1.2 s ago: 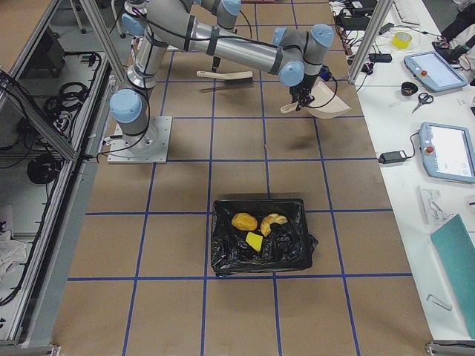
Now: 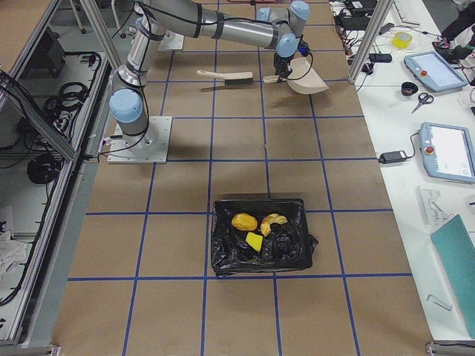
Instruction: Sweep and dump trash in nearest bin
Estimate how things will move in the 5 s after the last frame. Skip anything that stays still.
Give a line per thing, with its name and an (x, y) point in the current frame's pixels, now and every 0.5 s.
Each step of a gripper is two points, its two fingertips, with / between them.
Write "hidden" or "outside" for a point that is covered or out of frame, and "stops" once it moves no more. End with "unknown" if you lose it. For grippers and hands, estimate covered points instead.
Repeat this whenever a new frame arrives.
beige dustpan: (302, 77) (296, 76) (291, 76) (287, 75) stops
robot's left gripper: outside/(253, 7) outside/(251, 0) outside outside outside outside outside outside outside/(245, 0) outside outside
robot's right gripper: (277, 79)/(279, 83) (271, 73)/(273, 78) (268, 70)/(270, 74) (264, 68)/(266, 72) (263, 69)/(265, 73) (263, 70)/(265, 74) (264, 70)/(265, 74) (264, 71)/(265, 75) (265, 67)/(266, 75) (272, 59)/(273, 69) (280, 50)/(280, 63)

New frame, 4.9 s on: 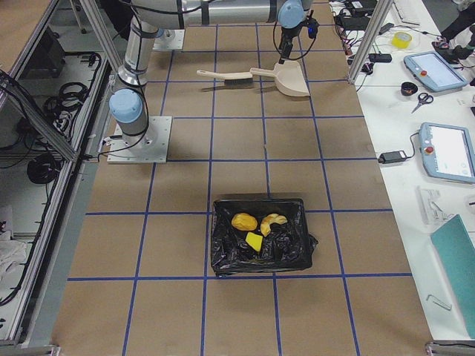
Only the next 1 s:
robot's right gripper: (280, 51)/(280, 64) (270, 47)/(269, 61) (263, 43)/(261, 58)

